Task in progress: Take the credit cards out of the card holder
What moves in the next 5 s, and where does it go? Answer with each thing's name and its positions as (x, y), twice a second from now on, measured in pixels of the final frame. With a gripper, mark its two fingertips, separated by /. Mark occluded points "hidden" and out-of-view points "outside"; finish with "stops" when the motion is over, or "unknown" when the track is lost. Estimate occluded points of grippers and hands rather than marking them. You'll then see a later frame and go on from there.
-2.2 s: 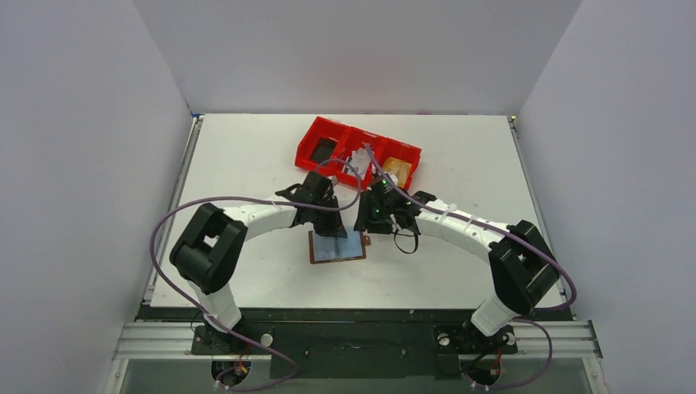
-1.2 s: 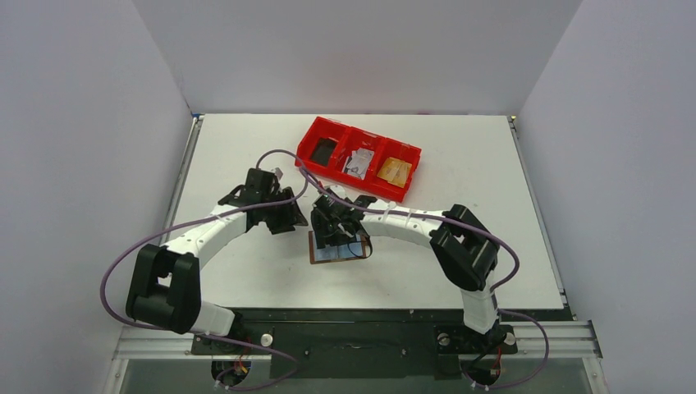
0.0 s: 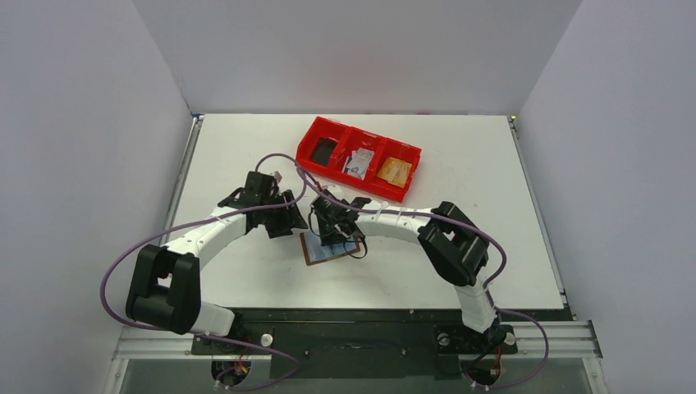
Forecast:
robot's left gripper: (292, 232)/(306, 226) (296, 236)/(307, 231) (309, 241)/(319, 237) (317, 242)/(319, 242) (317, 242)/(318, 241) (317, 240)/(319, 240) (326, 235)/(328, 234) (336, 235)/(345, 232) (342, 235)/(356, 231) (341, 231)/(355, 226) (329, 218)/(343, 212)
robot's right gripper: (323, 244)/(328, 243) (326, 243)/(328, 243) (322, 243)/(324, 243) (322, 243)/(324, 243) (323, 238)/(337, 239) (335, 224)/(351, 225) (344, 225)/(360, 227) (356, 217)/(374, 219) (362, 216)/(380, 219) stops

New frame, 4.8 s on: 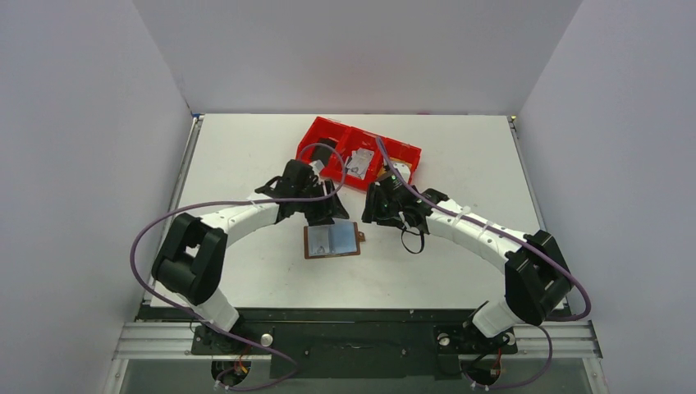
robot's left gripper: (334, 221)/(348, 216) (313, 216)/(327, 210) (294, 228)/(308, 221) (290, 235)/(303, 229) (300, 235)/(304, 233) (311, 243)/(312, 242) (315, 239)/(317, 239) stops
robot's right gripper: (364, 217)/(381, 220) (351, 221)/(368, 221) (325, 236)/(342, 234) (319, 240)/(335, 239) (321, 237)/(334, 239) (322, 234)/(334, 238) (324, 233)/(334, 237) (328, 230)/(336, 235) (331, 230)/(335, 234) (334, 232)/(338, 235) (336, 232)/(341, 235)

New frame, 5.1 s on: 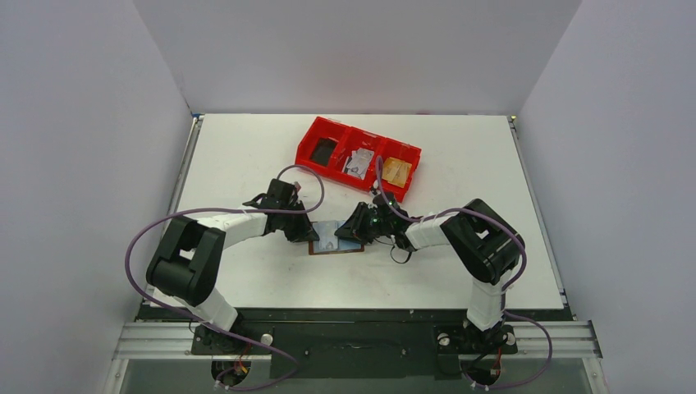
silver credit card: (327, 236) (328, 236) (329, 236) (331, 236) (334, 235) (338, 235) (343, 235) (349, 234) (350, 232) (349, 229) (345, 219)
robot's left gripper: (317, 238)/(318, 237) (318, 238)/(319, 237) (318, 237)/(320, 237) (319, 237)/(320, 236) (319, 237)/(320, 236) (319, 237)/(320, 236) (319, 237)/(320, 236) (319, 236)/(320, 236) (319, 236)/(320, 235) (316, 219)/(328, 214) (323, 220)/(334, 214)
robot's right gripper: (336, 233)/(340, 235) (336, 234)/(338, 236) (336, 236)/(338, 238) (338, 236)/(339, 237) (342, 236)/(344, 237) (346, 235)/(347, 236) (352, 235)/(353, 236) (356, 235)/(357, 236) (358, 233)/(360, 234) (357, 228)/(358, 229) (353, 219)/(354, 220)

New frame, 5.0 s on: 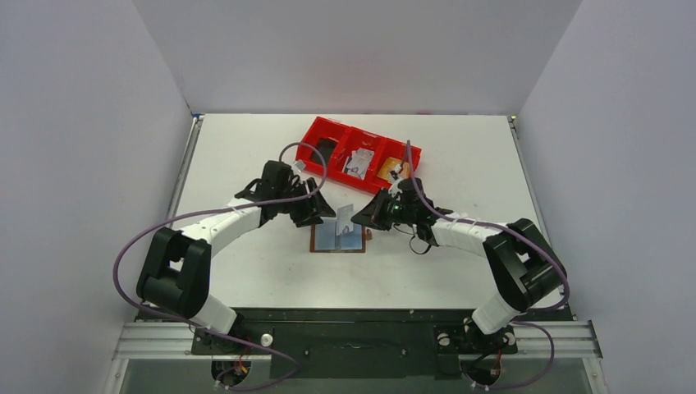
silver credit card: (345, 219) (339, 209) (338, 206) (338, 200) (340, 169) (349, 156) (356, 157) (357, 161) stops
robot's left gripper: (323, 220)/(335, 214) (332, 215)/(340, 207) (338, 204)/(339, 203) (335, 206)/(336, 205) (338, 169)/(339, 169) (347, 154)/(348, 154) (357, 155)/(359, 155) (355, 157)/(363, 157) (350, 146)/(360, 146) (326, 163)/(337, 162) (299, 200)/(310, 198)
robot's right gripper: (352, 218)/(354, 219) (348, 208)/(348, 209) (348, 206)/(350, 209) (361, 198)/(376, 207) (379, 202)/(398, 210) (386, 202)/(406, 210) (391, 205)/(411, 213) (392, 206)/(412, 214) (391, 207)/(411, 215) (373, 217)/(394, 222) (342, 227)/(363, 229)

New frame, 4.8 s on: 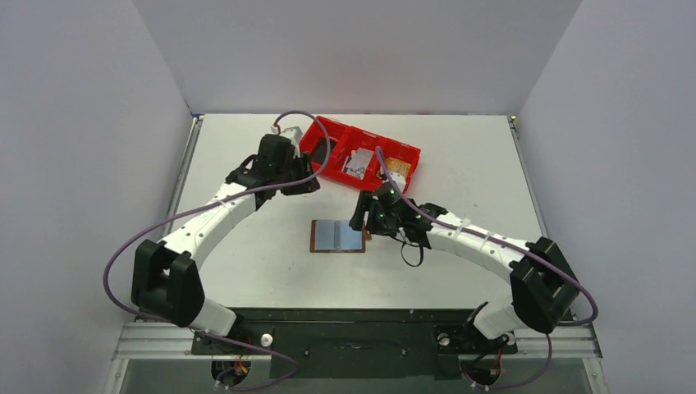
robot's left gripper: (307, 187)/(319, 185) (288, 217)/(300, 215) (284, 220)/(295, 216) (285, 220)/(296, 217) (285, 221)/(296, 217) (288, 225)/(298, 221) (298, 232)/(308, 228) (308, 238)/(318, 234) (317, 237)/(321, 235) (318, 239)/(319, 239) (324, 238)/(325, 238)
robot's right gripper: (351, 223)/(372, 227) (328, 232)/(346, 233) (322, 235)/(338, 235) (322, 238)/(338, 237) (324, 239)/(336, 238) (331, 237)/(334, 237) (329, 238)/(331, 238) (329, 238)/(330, 238) (329, 238)/(330, 238) (326, 239)/(337, 239) (335, 223)/(348, 224)

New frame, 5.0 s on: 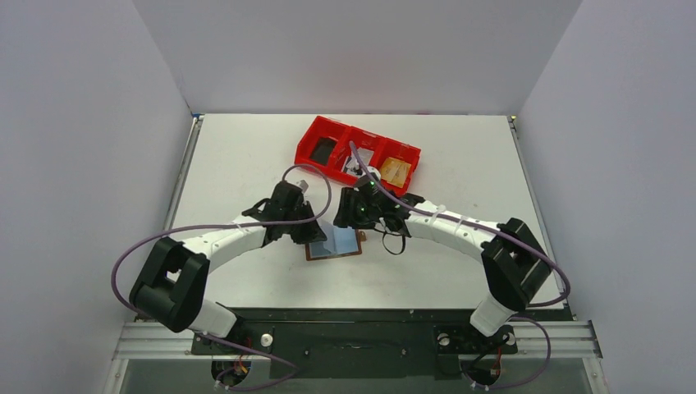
robot's left gripper: (325, 238)/(326, 237) (340, 233)/(345, 231) (341, 234)/(355, 230) (321, 218)/(335, 212) (289, 226)/(303, 219) (286, 231)/(300, 223) (286, 232)/(300, 224) (286, 232)/(300, 224) (294, 235)/(307, 228) (305, 240)/(316, 234) (308, 241)/(318, 236)
robot's right gripper: (336, 222)/(349, 223) (354, 221)/(368, 222) (364, 215)/(378, 217) (353, 219)/(367, 219) (319, 234)/(334, 232) (318, 243)/(332, 240) (317, 244)/(330, 241) (324, 242)/(326, 241) stops

